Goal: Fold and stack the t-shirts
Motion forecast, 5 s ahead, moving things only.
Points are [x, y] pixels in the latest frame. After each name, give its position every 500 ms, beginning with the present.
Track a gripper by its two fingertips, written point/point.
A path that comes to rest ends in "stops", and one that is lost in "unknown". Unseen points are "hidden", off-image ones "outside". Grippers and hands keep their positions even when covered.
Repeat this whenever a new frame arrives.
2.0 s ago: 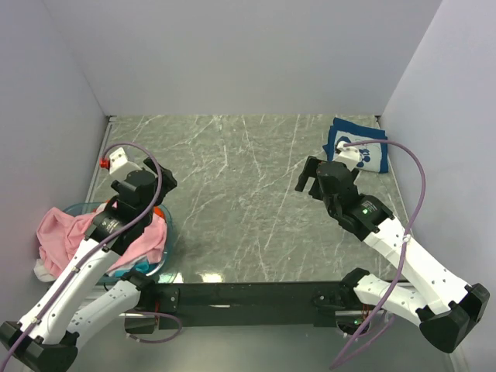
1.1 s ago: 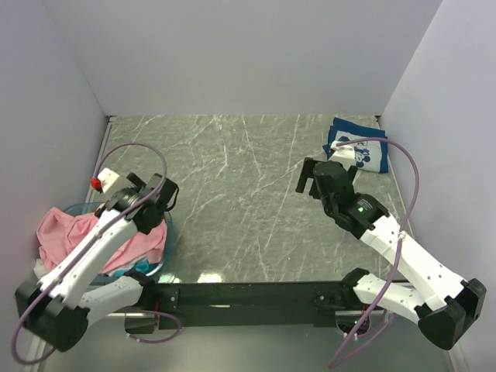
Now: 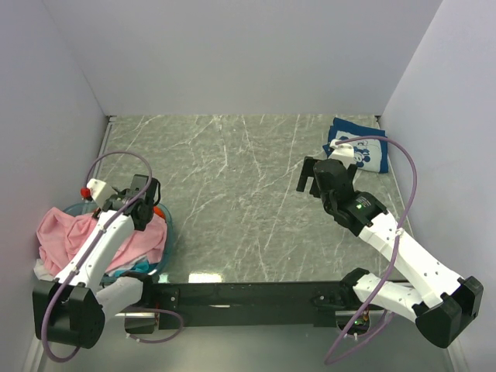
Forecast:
pink t-shirt: [100, 241] [100, 241] [108, 226] [157, 186] [238, 138] [288, 195] stops
robot's left gripper: [111, 224]/[119, 211] [116, 216]/[116, 216] [124, 162]/[124, 162] [167, 106]/[167, 106] [226, 63]/[226, 63] [227, 153]/[239, 147] [214, 202]/[229, 198] [224, 217]/[237, 215] [223, 217]/[233, 216] [226, 217]/[231, 217] [233, 218]/[233, 218]
robot's right gripper: [304, 176]/[332, 181] [305, 176]/[333, 180] [306, 174]/[334, 179] [307, 174]/[335, 180] [310, 173]/[338, 180] [319, 177]/[346, 186] [321, 182]/[347, 193] [322, 189]/[347, 201] stops

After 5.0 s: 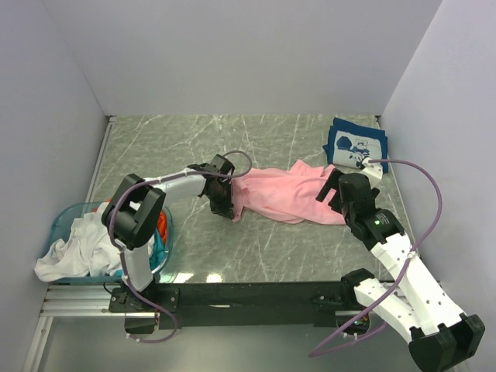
pink t-shirt: [289, 195] [289, 193] [289, 193] [288, 194] [288, 194] [288, 194] [289, 193] [290, 162] [284, 148] [273, 158] [274, 148]
robot's left gripper: [233, 218]/[233, 218] [213, 188]/[213, 188] [204, 191]/[204, 191] [203, 193]/[203, 193] [204, 194]/[204, 194] [204, 194]/[204, 194] [204, 195]/[204, 195] [204, 134]/[204, 134] [159, 83]/[159, 83] [173, 67]/[173, 67] [170, 58]/[170, 58]
robot's right gripper: [323, 189]/[348, 201] [328, 190]/[352, 202] [332, 182]/[347, 192] [332, 168]/[344, 176] [332, 176]/[340, 182] [333, 178]/[337, 181] [335, 175]/[335, 175] [358, 122]/[358, 122] [395, 90]/[395, 90] [398, 78]/[398, 78] [403, 75]/[403, 75]

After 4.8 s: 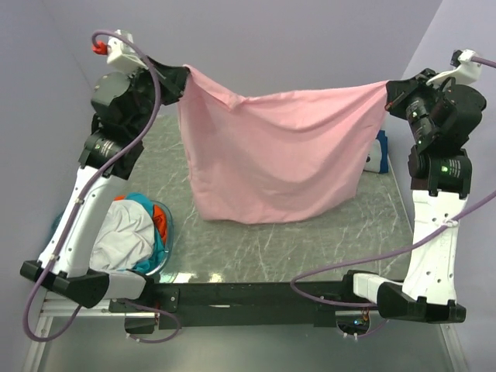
pink t-shirt: [275, 150] [272, 145] [271, 166] [265, 217] [258, 229] [257, 229] [257, 228] [258, 220] [260, 205] [262, 196] [261, 195]
robot's left gripper: [187, 67]/[187, 67] [112, 59]/[112, 59] [120, 67]/[120, 67] [215, 107]/[226, 100] [221, 142]/[237, 134] [209, 182]/[226, 173] [207, 193]/[224, 185] [210, 190]/[227, 184] [222, 167]/[238, 163] [224, 161]/[241, 156] [216, 158]/[234, 153]
robot's right gripper: [391, 81]/[391, 81] [436, 78]/[436, 78] [465, 112]/[465, 112] [369, 139]/[379, 144] [347, 155]/[364, 164] [319, 179]/[333, 187] [313, 195]/[327, 203] [315, 191]/[329, 199] [318, 178]/[333, 185] [318, 164]/[333, 171] [303, 176]/[318, 182]

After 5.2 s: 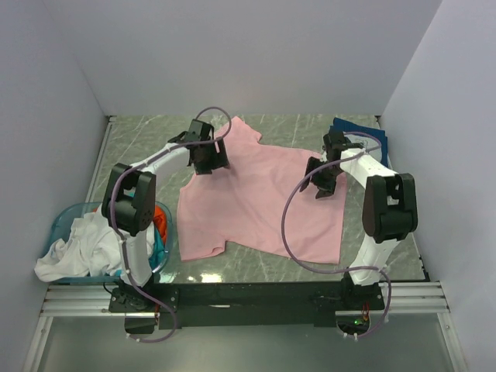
pink t-shirt: [261, 195] [262, 194] [262, 193] [263, 185] [266, 178] stops
robot's left gripper: [213, 172]/[230, 167] [208, 184]/[225, 178] [207, 183]/[225, 178] [212, 170]/[229, 166] [219, 159]/[236, 155] [209, 137]/[228, 134] [197, 177]/[216, 173] [188, 200]/[205, 195] [180, 223]/[194, 219] [182, 226]/[192, 223] [188, 225]/[192, 223]
robot's right gripper: [301, 191]/[316, 197] [304, 200]/[319, 207] [306, 201]/[321, 207] [311, 189]/[326, 195] [317, 180]/[331, 187] [316, 175]/[330, 182] [301, 186]/[316, 192] [298, 202]/[313, 207] stops

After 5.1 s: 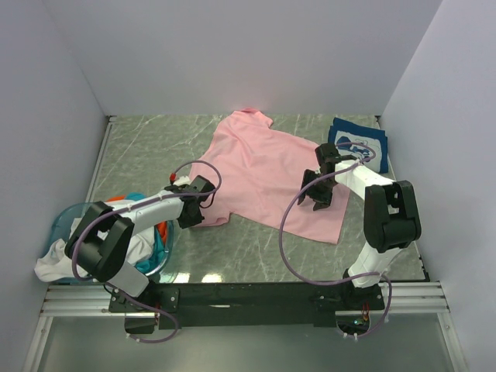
robot's left gripper: [188, 225]/[192, 223] [189, 222]/[189, 222] [192, 212]/[192, 212] [192, 209]/[192, 209] [191, 207]/[191, 207] [190, 207]/[190, 207] [190, 207]/[190, 207] [185, 208]/[185, 208] [178, 213]/[178, 213] [196, 180]/[196, 180] [209, 159]/[209, 159]
robot's right gripper: [298, 204]/[313, 209] [301, 205]/[316, 210] [328, 225]/[342, 232] [334, 241]/[344, 247] [333, 245]/[342, 250] [332, 243]/[340, 248] [334, 245]/[334, 245] [332, 249]/[332, 249] [331, 256]/[331, 256] [331, 241]/[331, 241] [338, 231]/[338, 231]

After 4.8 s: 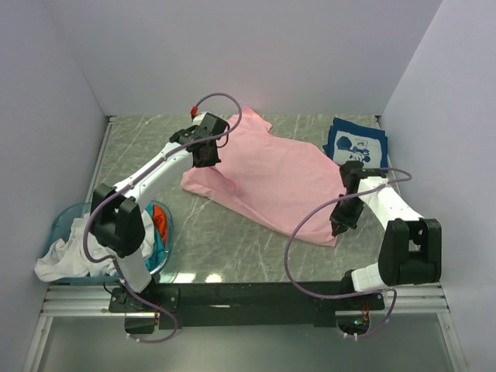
robot's left gripper: [208, 162]/[208, 162] [212, 149]/[212, 149] [220, 146]/[220, 146] [218, 143]/[218, 143] [221, 145]/[221, 145] [218, 143]/[236, 141] [187, 165]/[205, 158] [180, 175]/[192, 169] [181, 182]/[188, 178] [184, 183]/[187, 181] [185, 181]/[185, 181]
robot's right gripper: [335, 235]/[335, 235] [341, 219]/[341, 219] [342, 215]/[342, 215] [344, 210]/[344, 210] [345, 207]/[345, 207] [341, 198]/[350, 203] [323, 206]/[332, 210] [322, 213]/[331, 217] [323, 215]/[332, 219] [324, 217]/[333, 221] [325, 219]/[334, 223]

